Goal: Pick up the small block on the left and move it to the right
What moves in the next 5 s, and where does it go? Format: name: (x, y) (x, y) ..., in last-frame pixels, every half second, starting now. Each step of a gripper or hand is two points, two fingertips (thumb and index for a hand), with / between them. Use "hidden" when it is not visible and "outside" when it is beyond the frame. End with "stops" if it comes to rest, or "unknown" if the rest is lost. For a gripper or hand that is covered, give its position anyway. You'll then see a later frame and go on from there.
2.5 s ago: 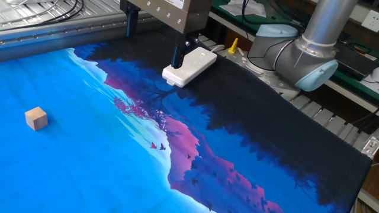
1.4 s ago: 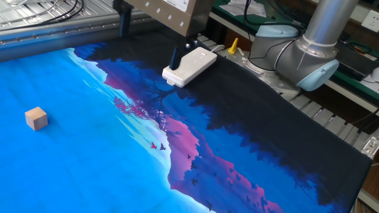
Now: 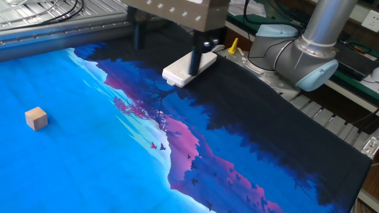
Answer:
gripper: (186, 70)/(149, 54) (145, 53)/(142, 51) (137, 50)/(134, 48) (174, 68)/(132, 45) (190, 69)/(141, 49) (176, 66)/(134, 44) (143, 51)/(140, 49) (159, 57)/(135, 43) (182, 68)/(130, 42) (170, 65)/(128, 42) (141, 49)/(138, 47)

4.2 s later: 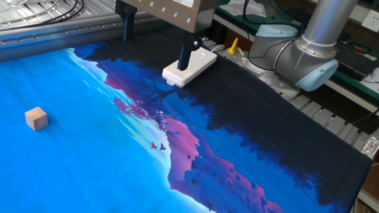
human hand: outside outside outside outside outside (31, 67)/(43, 1) (45, 68)/(43, 0) (55, 73)/(53, 1) (45, 77)/(52, 18) outside outside
gripper: (177, 65)/(134, 45) (165, 63)/(125, 39) (137, 47)/(134, 45) (129, 48)/(125, 46) (113, 50)/(108, 47) (85, 48)/(80, 45) (78, 39)/(73, 36) (82, 37)/(77, 34) (83, 36)/(78, 33) (113, 47)/(109, 44) (155, 60)/(151, 58)

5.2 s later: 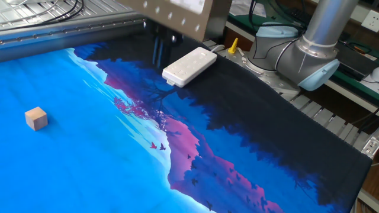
gripper: (162, 65)/(158, 63) (148, 76)/(145, 74) (138, 66)/(135, 64) (138, 64)/(134, 62) (138, 69)/(135, 67) (145, 72)/(142, 70) (145, 72)/(142, 70) (147, 69)/(145, 66) (130, 61)/(128, 59) (86, 50)/(83, 48) (66, 57)/(63, 56)

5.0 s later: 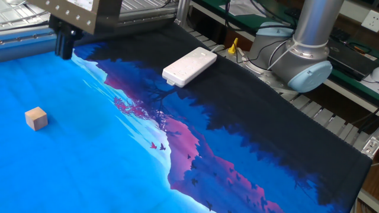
gripper: (72, 62)/(55, 54) (66, 68)/(46, 58) (50, 70)/(29, 58) (50, 69)/(29, 57) (70, 71)/(51, 60) (80, 62)/(72, 57) (68, 67)/(60, 62) (46, 80)/(37, 74) (35, 91)/(26, 86) (35, 99)/(26, 94) (39, 105)/(21, 95)

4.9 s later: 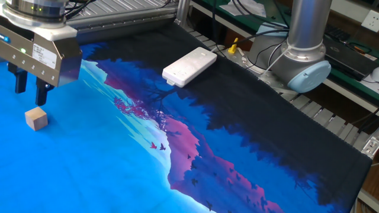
small wooden block: (36, 118) (36, 118) (36, 118) (36, 118) (36, 118) (36, 118) (36, 118) (36, 118) (35, 118) (35, 116) (40, 109)
gripper: (39, 104)/(21, 94) (38, 109)/(19, 98) (34, 115)/(15, 104) (32, 119)/(14, 109) (34, 123)/(16, 113) (39, 125)/(21, 115) (39, 127)/(21, 117) (38, 127)/(23, 118) (34, 123)/(25, 118) (31, 121)/(28, 120) (34, 116)/(32, 115)

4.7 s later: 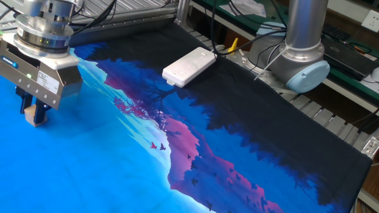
small wooden block: (36, 115) (43, 105) (51, 95) (59, 85) (68, 87) (86, 98) (107, 114) (135, 135) (147, 159) (147, 180) (142, 199)
gripper: (32, 119)/(29, 118) (38, 111)/(35, 110) (49, 95)/(46, 93) (57, 89)/(54, 87) (66, 90)/(64, 89) (82, 99)/(80, 97) (104, 114)/(102, 111) (130, 134)/(128, 131) (144, 158)/(142, 155) (143, 182)/(141, 179) (138, 199)/(136, 195)

